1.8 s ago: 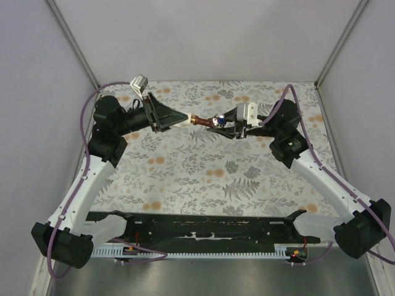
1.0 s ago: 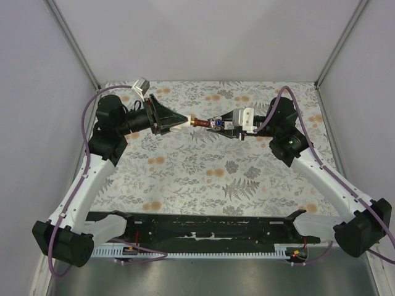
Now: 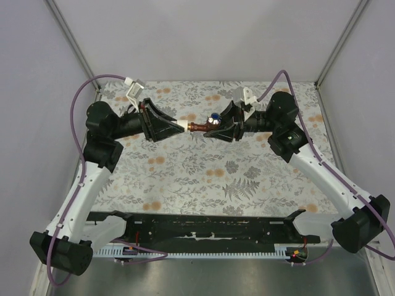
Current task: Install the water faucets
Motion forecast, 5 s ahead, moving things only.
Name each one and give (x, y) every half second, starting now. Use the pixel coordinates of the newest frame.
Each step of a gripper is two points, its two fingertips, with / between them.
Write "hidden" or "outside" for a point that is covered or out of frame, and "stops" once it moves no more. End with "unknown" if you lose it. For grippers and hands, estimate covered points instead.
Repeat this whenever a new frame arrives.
brown faucet with chrome knob: (207, 125) (201, 124) (198, 129) (196, 136) (185, 131) (186, 128) (201, 133) (212, 138) (213, 139) (209, 138) (209, 137)
white pipe elbow fitting: (180, 126) (179, 136) (178, 142) (176, 149) (169, 145) (171, 139) (181, 139) (189, 141) (188, 140) (181, 137) (183, 135)
robot's left gripper: (184, 125)/(185, 129) (183, 136)/(184, 144) (179, 136)/(183, 146) (175, 146)/(180, 154) (165, 141)/(172, 148) (169, 138)/(176, 145) (180, 137)/(185, 142) (190, 139)/(193, 145) (190, 138)/(192, 145) (177, 130)/(185, 146) (172, 139)/(183, 139)
robot's right gripper: (204, 134)/(203, 127) (198, 132)/(198, 127) (196, 133)/(197, 133) (192, 143)/(194, 144) (192, 134)/(201, 143) (216, 137)/(227, 127) (221, 142)/(225, 123) (215, 145)/(214, 125) (210, 140)/(209, 136) (205, 136)/(204, 136) (206, 134)/(207, 132)

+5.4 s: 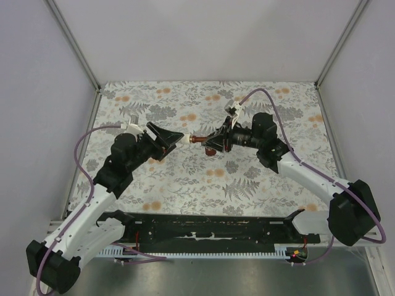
brown faucet with chrome knob: (207, 142) (203, 147) (199, 151) (194, 150) (190, 150) (187, 151) (184, 151) (184, 153) (190, 144) (193, 133) (191, 138)
white pipe elbow fitting: (183, 139) (178, 144) (176, 146) (172, 141) (170, 138) (169, 137) (169, 137) (169, 137) (171, 132) (171, 128) (170, 131)
robot's left gripper: (175, 144)/(182, 134) (178, 144)/(182, 132) (179, 141)/(180, 135) (174, 132)/(176, 130) (171, 125)/(175, 126) (167, 125)/(173, 124) (169, 128)/(175, 126) (171, 129)/(178, 127) (172, 121)/(177, 121) (172, 121)/(176, 122) (168, 123)/(173, 124)
robot's right gripper: (203, 142)/(205, 139) (198, 146)/(200, 142) (194, 151)/(196, 147) (190, 148)/(191, 148) (194, 140)/(197, 140) (205, 147)/(216, 128) (192, 166)/(197, 142) (182, 155)/(185, 140) (182, 150)/(185, 143) (186, 144)/(187, 143) (195, 136)/(195, 136)

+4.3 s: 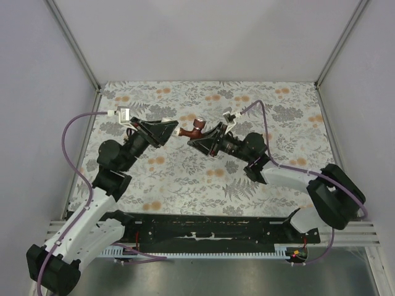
brown faucet with chrome knob: (194, 132) (192, 136) (189, 140) (192, 142) (196, 141) (195, 139) (191, 135) (185, 136) (185, 136) (187, 139) (186, 142)
robot's left gripper: (173, 120)/(177, 121) (171, 121)/(176, 123) (165, 128)/(170, 126) (171, 126)/(174, 122) (176, 125)/(178, 121) (174, 116)/(178, 118) (173, 117)/(178, 121) (165, 117)/(170, 118) (165, 119)/(170, 117) stops
robot's right gripper: (189, 141)/(191, 138) (189, 141)/(188, 143) (202, 141)/(209, 128) (199, 163)/(206, 140) (195, 153)/(200, 138) (195, 145)/(197, 141) (196, 137)/(196, 137) (202, 142)/(208, 131) (200, 151)/(209, 128) (190, 152)/(196, 130) (180, 142)/(186, 127)

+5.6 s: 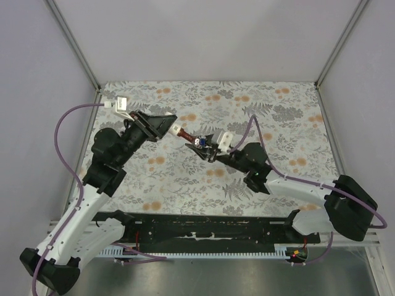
brown faucet with chrome knob: (195, 140) (197, 135) (187, 145) (192, 144) (195, 145) (196, 144) (196, 143) (195, 142) (190, 142) stops
white pipe elbow fitting: (172, 126) (174, 131) (170, 140) (173, 138) (176, 137) (177, 134) (178, 130) (177, 130) (172, 133) stops
robot's left gripper: (171, 116)/(175, 115) (173, 122)/(177, 124) (165, 132)/(170, 131) (170, 132)/(175, 129) (174, 129)/(178, 127) (177, 123)/(181, 125) (179, 118)/(183, 123) (175, 120)/(180, 123) (164, 125)/(169, 124) (165, 126)/(171, 124) (170, 127)/(175, 125)
robot's right gripper: (187, 142)/(189, 136) (192, 147)/(193, 144) (206, 146)/(216, 133) (190, 166)/(197, 141) (185, 155)/(192, 136) (191, 147)/(193, 142) (192, 145)/(191, 143) (196, 136)/(199, 132) (206, 136)/(217, 120) (196, 158)/(202, 134) (191, 154)/(197, 133)

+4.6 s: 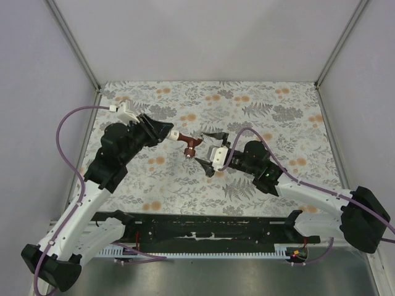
brown faucet with chrome knob: (190, 143) (193, 144) (193, 147) (194, 133) (188, 142) (189, 147) (196, 148) (195, 146) (193, 143) (189, 142) (180, 145)
white pipe elbow fitting: (171, 134) (173, 133) (173, 133) (175, 131) (171, 139) (172, 142) (177, 141) (179, 137) (179, 131) (177, 132) (168, 134)
robot's left gripper: (166, 126)/(172, 124) (170, 126)/(175, 124) (171, 122)/(176, 121) (171, 124)/(176, 125) (167, 129)/(172, 129) (166, 133)/(172, 131) (175, 133)/(179, 131) (177, 128)/(182, 128) (179, 123)/(183, 128) (176, 123)/(180, 127) (164, 125)/(169, 125)
robot's right gripper: (196, 157)/(202, 134) (190, 153)/(196, 134) (189, 149)/(191, 144) (193, 142)/(194, 141) (196, 142)/(200, 141) (192, 157)/(201, 138) (189, 162)/(198, 141) (191, 154)/(193, 148) (188, 147)/(187, 144) (195, 141)/(192, 140) (202, 138)/(208, 122)

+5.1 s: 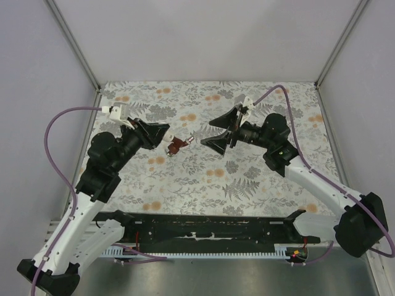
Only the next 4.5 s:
brown faucet with chrome knob: (178, 145) (180, 149) (181, 151) (180, 157) (192, 139) (195, 133) (194, 133) (191, 141) (193, 145) (189, 153)
white pipe elbow fitting: (166, 134) (167, 137) (170, 138) (173, 138) (176, 130) (177, 128) (177, 128) (177, 130) (180, 132) (184, 132)
robot's left gripper: (162, 124)/(168, 124) (163, 126)/(169, 125) (167, 127)/(172, 126) (171, 125)/(175, 125) (172, 121)/(176, 122) (169, 119)/(173, 120) (170, 120)/(174, 120) (171, 120)/(174, 121) (175, 122)/(178, 123) (179, 120)/(181, 122)
robot's right gripper: (201, 141)/(209, 123) (188, 158)/(197, 135) (177, 153)/(183, 137) (178, 153)/(182, 144) (201, 132)/(201, 132) (196, 148)/(199, 138) (192, 151)/(196, 135) (196, 149)/(202, 135) (192, 149)/(195, 136) (190, 148)/(190, 145)

